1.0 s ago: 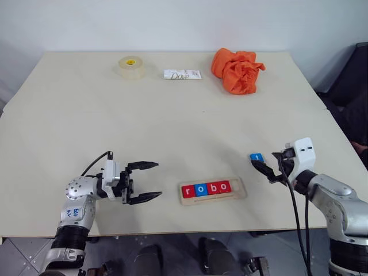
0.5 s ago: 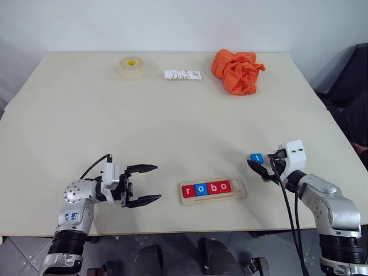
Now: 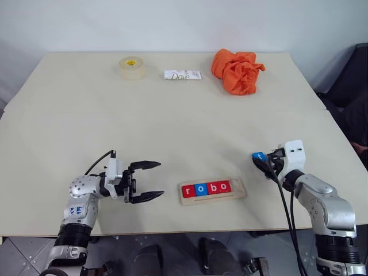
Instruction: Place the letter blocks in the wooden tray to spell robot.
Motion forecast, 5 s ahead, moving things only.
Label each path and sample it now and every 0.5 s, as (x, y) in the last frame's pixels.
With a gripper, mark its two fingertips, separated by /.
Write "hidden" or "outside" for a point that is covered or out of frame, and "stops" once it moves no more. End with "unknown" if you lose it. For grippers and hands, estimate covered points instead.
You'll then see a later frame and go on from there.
blue letter t block: (259, 158) (266, 166) (265, 181) (263, 182) (263, 182) (259, 181) (252, 178) (240, 175) (235, 180) (231, 182) (229, 183)
left gripper: (161, 164)/(164, 192) (162, 165)/(163, 194) (164, 163)/(166, 191) (163, 164)/(166, 191) (161, 170)/(164, 198) (155, 173)/(161, 202) (154, 174)/(160, 203) (153, 172)/(160, 201) (152, 172)/(160, 200) stops
right gripper: (266, 155)/(252, 158) (272, 164)/(259, 167) (271, 180)/(258, 182) (276, 173)/(254, 185) (267, 173)/(264, 198) (261, 173)/(261, 194) (253, 172)/(254, 184) (241, 169)/(242, 181) (236, 173)/(237, 186) (231, 175)/(233, 188) (226, 174)/(230, 194)

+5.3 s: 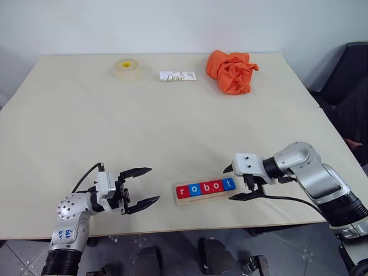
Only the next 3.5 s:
red letter r block: (183, 192) (183, 192) (183, 192) (183, 192) (183, 191) (182, 187) stops
left gripper: (152, 169)/(160, 197) (152, 170)/(160, 198) (152, 171)/(160, 199) (150, 172)/(159, 199) (149, 172)/(158, 199) (149, 171)/(158, 199) (146, 169)/(156, 196) (133, 160)/(144, 184)
right gripper: (223, 172)/(228, 198) (231, 171)/(232, 181) (219, 176)/(219, 178) (210, 193)/(210, 195) (205, 203)/(206, 206) (200, 201)/(201, 204) (207, 192)/(209, 199) (244, 164)/(247, 192)

